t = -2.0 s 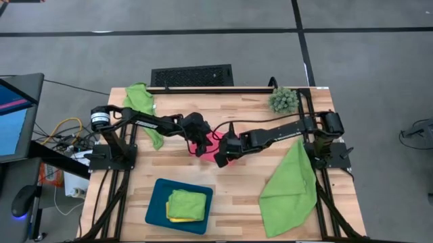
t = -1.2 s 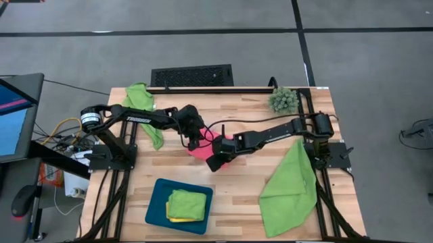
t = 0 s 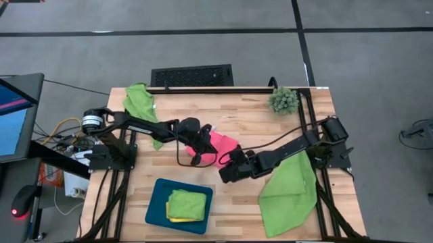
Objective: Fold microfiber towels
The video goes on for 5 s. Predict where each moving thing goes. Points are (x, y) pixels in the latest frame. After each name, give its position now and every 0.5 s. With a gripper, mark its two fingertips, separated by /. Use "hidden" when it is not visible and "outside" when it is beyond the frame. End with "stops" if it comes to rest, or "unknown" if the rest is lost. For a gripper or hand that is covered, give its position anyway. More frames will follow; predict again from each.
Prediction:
robot's left gripper: (217, 152)/(217, 152) (218, 160)/(218, 160) (213, 161)/(213, 161) (213, 161)/(213, 161) (213, 159)/(213, 159) (207, 146)/(207, 146) (184, 142)/(184, 143) (180, 143)/(185, 147) (180, 147)/(185, 151) (181, 149)/(182, 150) (185, 151)/(185, 151)
robot's right gripper: (225, 165)/(228, 162) (223, 169)/(226, 167) (222, 163)/(225, 161) (226, 152)/(229, 150) (226, 143)/(229, 141) (221, 140)/(224, 138) (216, 133)/(219, 131) (218, 136)/(222, 133) (219, 141)/(223, 138) (217, 147)/(220, 144) (209, 160)/(210, 159)

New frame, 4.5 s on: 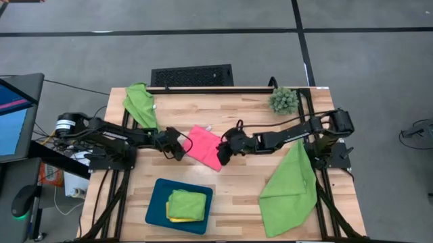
pink microfiber towel: (208, 148) (208, 148) (209, 148) (210, 148) (215, 151) (218, 153) stops
robot's left gripper: (181, 149)/(182, 150) (185, 151)/(185, 151) (186, 151)/(186, 151) (193, 150)/(193, 150) (207, 156)/(207, 156) (220, 164)/(220, 164) (224, 161)/(225, 163) (221, 152)/(222, 157) (203, 126)/(205, 131) (197, 128)/(199, 132) (191, 126)/(193, 130)
robot's right gripper: (217, 147)/(220, 144) (209, 160)/(210, 159) (210, 160)/(210, 159) (220, 154)/(220, 153) (226, 160)/(227, 160) (232, 168)/(233, 168) (232, 170)/(234, 169) (232, 170)/(234, 169) (222, 165)/(222, 165) (228, 160)/(229, 159) (233, 143)/(239, 141)

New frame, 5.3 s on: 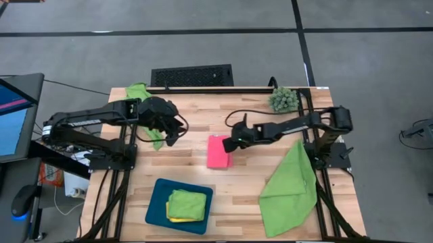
pink microfiber towel: (219, 152) (219, 152) (214, 152) (194, 157) (190, 190) (191, 206) (191, 212) (194, 213) (193, 211) (191, 215) (188, 210)
robot's left gripper: (183, 125)/(186, 130) (176, 120)/(179, 125) (170, 120)/(172, 125) (158, 121)/(161, 126) (148, 121)/(150, 125) (145, 124)/(147, 128) stops
robot's right gripper: (227, 145)/(235, 143) (222, 146)/(228, 144) (217, 140)/(217, 139) (194, 149)/(194, 148) (189, 187)/(189, 187) (192, 210)/(192, 210) (192, 209)/(192, 208) (194, 209)/(194, 208) (193, 205)/(193, 204) (187, 213)/(186, 212) (186, 207)/(186, 206)

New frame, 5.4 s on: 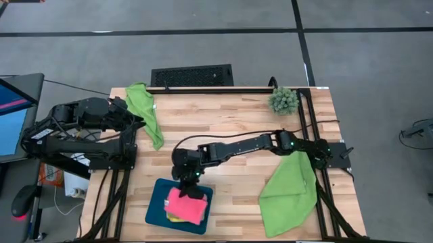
robot's left gripper: (144, 120)/(147, 124) (144, 119)/(146, 123) (164, 145)/(164, 147) (169, 146)/(169, 146) (166, 114)/(170, 117) (154, 96)/(162, 97) (150, 94)/(158, 94) (148, 95)/(156, 93) (150, 98)/(156, 96) (154, 105)/(160, 105) (157, 125)/(164, 128)
robot's right gripper: (181, 198)/(179, 195) (173, 198)/(171, 190) (194, 213)/(192, 207) (197, 203)/(196, 198) (213, 155)/(213, 150) (236, 138)/(237, 133) (236, 133)/(237, 128) (239, 133)/(240, 128) (242, 133)/(243, 128) (244, 131)/(245, 125) (245, 131)/(246, 125)

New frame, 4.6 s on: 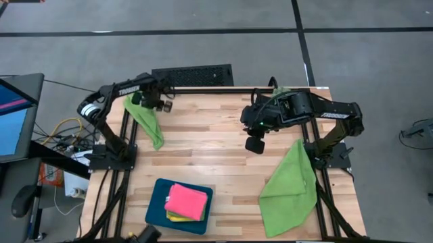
green microfiber towel: (143, 113) (143, 113) (143, 113) (147, 114) (160, 121) (173, 126) (177, 130) (179, 130) (181, 130) (186, 126) (204, 108)
robot's left gripper: (152, 109)/(157, 110) (155, 128)/(163, 132) (153, 143)/(161, 148) (158, 147)/(161, 149) (186, 129)/(186, 129) (186, 118)/(186, 118) (185, 122)/(185, 122) (185, 123)/(185, 123) (185, 123)/(185, 123) (185, 116)/(185, 116) (181, 95)/(182, 96)
robot's right gripper: (244, 131)/(246, 125) (245, 131)/(246, 125) (243, 130)/(245, 125) (241, 131)/(243, 125) (223, 134)/(224, 130) (210, 134)/(212, 129) (200, 140)/(200, 133) (198, 141)/(200, 132) (194, 141)/(195, 133) (207, 139)/(207, 139) (236, 93)/(236, 93)

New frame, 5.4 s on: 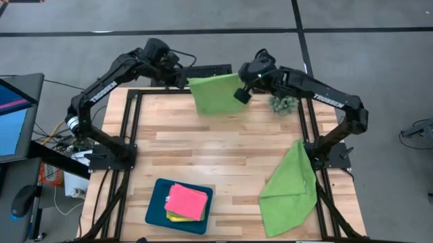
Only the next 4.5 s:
green microfiber towel: (219, 93) (216, 83) (212, 86) (208, 89) (208, 97) (212, 112) (217, 127) (220, 136) stops
robot's left gripper: (187, 83)/(187, 83) (184, 60)/(185, 60) (183, 40)/(183, 40) (182, 68)/(182, 68) (178, 108)/(178, 108) (174, 140)/(174, 140) (179, 144)/(179, 144) (189, 131)/(189, 131) (192, 123)/(192, 123) (191, 122)/(191, 122)
robot's right gripper: (241, 73)/(241, 73) (247, 57)/(247, 57) (247, 33)/(248, 33) (240, 63)/(240, 63) (234, 107)/(234, 106) (230, 135)/(231, 134) (237, 152)/(237, 152) (245, 144)/(245, 143) (246, 133)/(246, 132) (246, 134)/(246, 134)

